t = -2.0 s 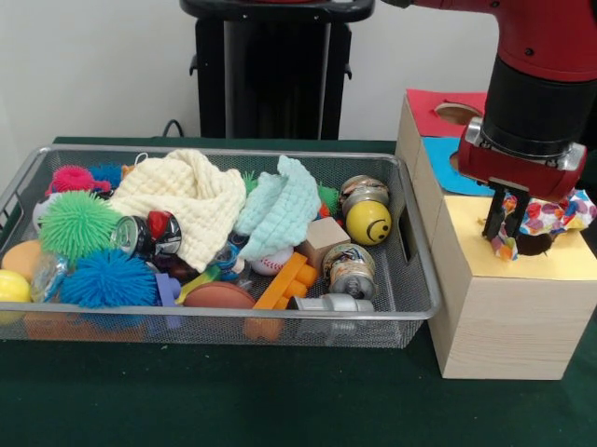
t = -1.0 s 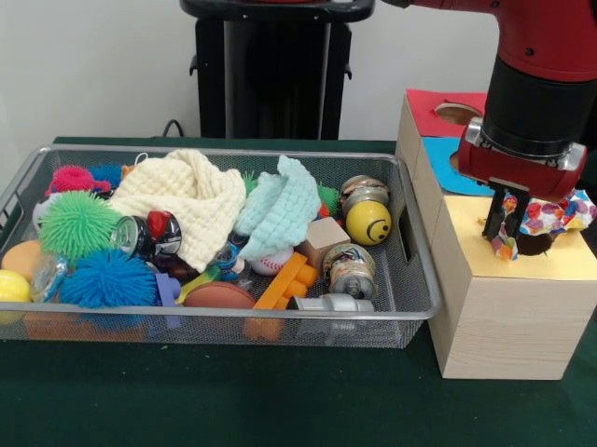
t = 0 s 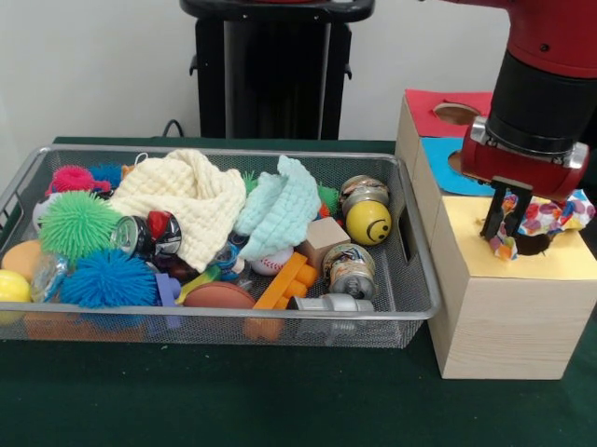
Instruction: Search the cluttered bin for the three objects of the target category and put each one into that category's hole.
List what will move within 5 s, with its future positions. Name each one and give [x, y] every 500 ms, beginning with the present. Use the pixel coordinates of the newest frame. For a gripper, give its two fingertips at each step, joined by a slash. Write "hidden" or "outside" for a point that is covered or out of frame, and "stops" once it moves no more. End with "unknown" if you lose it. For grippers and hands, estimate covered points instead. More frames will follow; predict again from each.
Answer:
gripper: [489, 239]/[489, 239] [491, 240]/[491, 240] [493, 243]/[493, 243] [498, 245]/[498, 245] [523, 260]/[523, 260] [520, 271]/[520, 271] [511, 271]/[511, 271] [511, 272]/[511, 272] [516, 274]/[502, 272] [517, 283]/[490, 279] [516, 283]/[490, 279]

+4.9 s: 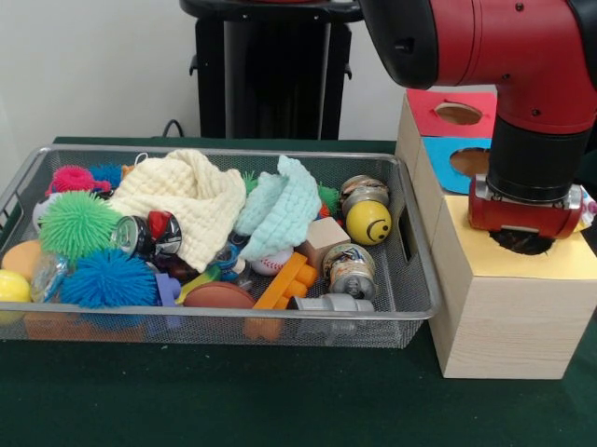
crumpled polka-dot paper: [543, 225] [543, 225] [543, 225] [543, 224] [543, 222] [543, 219] [543, 213] [543, 205] stops
gripper: [517, 283]/[490, 279] [516, 283]/[490, 279] [517, 282]/[490, 278] [520, 276]/[492, 273] [523, 270]/[490, 266] [525, 259]/[492, 256] [528, 246]/[495, 242] [528, 233]/[494, 229] [529, 229]/[495, 225] [529, 229]/[495, 225] [516, 217]/[516, 217]

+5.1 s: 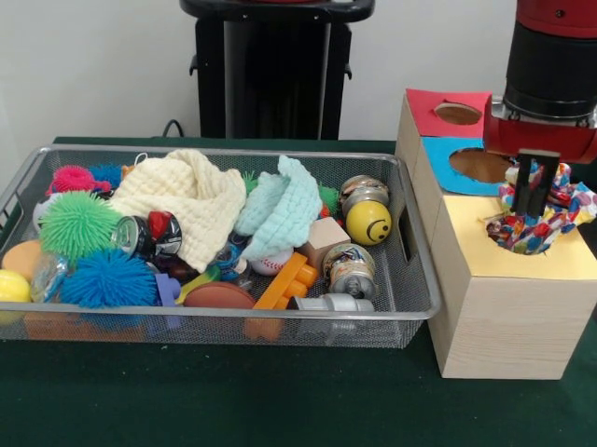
gripper: [517, 216]/[517, 216] [535, 202]/[535, 202] [537, 174]/[537, 174] [501, 170]/[501, 170] [446, 158]/[446, 158] [389, 160]/[389, 160] [351, 190]/[351, 190] [341, 209]/[341, 209] [339, 218]/[339, 218] [341, 221]/[341, 221] [364, 231]/[334, 221]

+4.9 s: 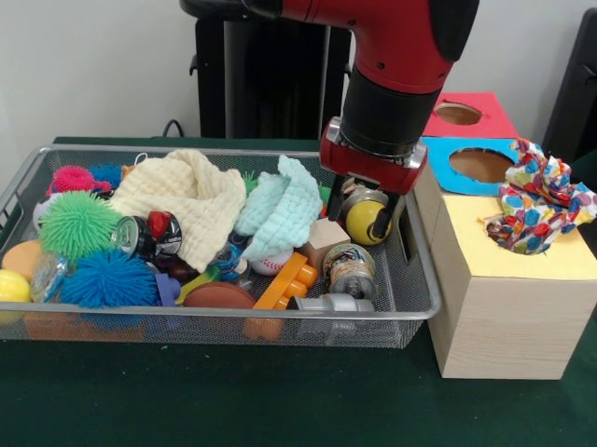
cream cloth: [184, 200] [184, 200] [184, 200] [184, 200] [184, 200] [184, 200] [184, 200] [184, 200] [183, 201] [171, 190] [155, 182]
crushed gold can: [350, 272] [350, 272] [350, 272] [351, 272] [354, 273] [350, 276] [336, 280] [323, 280] [315, 273] stops
crushed black and red can: [147, 235] [147, 235] [147, 235] [147, 235] [147, 235] [147, 235] [146, 235] [145, 235] [146, 236] [146, 235] [158, 243]
gripper: [361, 229]/[336, 221] [365, 234]/[330, 223] [361, 234]/[327, 223] [366, 252]/[333, 242] [366, 261]/[333, 252] [357, 269]/[324, 259] [332, 283]/[299, 273] [326, 283]/[293, 272] [257, 259]/[224, 246] [135, 208]/[106, 195] [105, 222]/[75, 210]

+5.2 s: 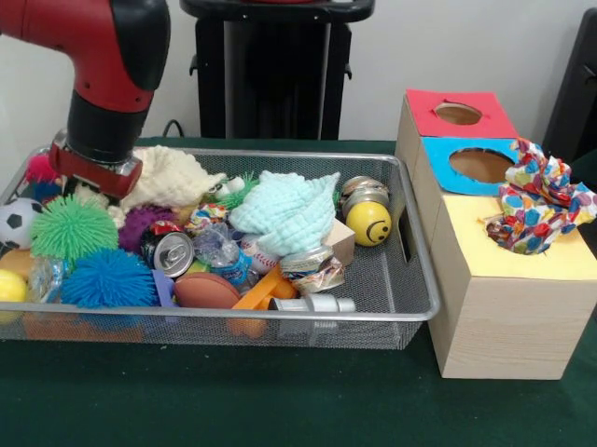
cream cloth: [149, 182] [145, 183] [148, 183] [152, 183] [160, 182] [164, 182] [165, 182] [166, 182] [177, 181] [202, 179] [248, 149]
gripper: [95, 231]/[65, 219] [94, 248]/[66, 239] [99, 249]/[71, 240] [103, 246]/[74, 236] [124, 232]/[95, 224] [132, 232]/[103, 223] [130, 231]/[105, 224] [124, 231]/[124, 231] [128, 228]/[128, 228] [175, 200]/[175, 200] [270, 153]/[270, 153]

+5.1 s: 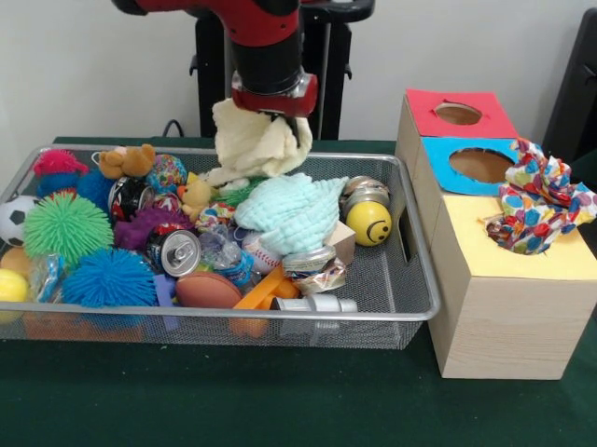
cream cloth: [258, 142] [286, 133] [311, 134] [327, 144] [333, 149] [336, 155] stops
gripper: [285, 146]/[285, 146] [313, 131]/[313, 131] [332, 132]/[332, 132] [354, 133]/[328, 132] [364, 133]/[338, 133] [346, 126]/[319, 124] [314, 147]/[286, 143] [276, 172]/[249, 166] [253, 177]/[226, 171] [240, 176]/[213, 170] [230, 188]/[204, 181]

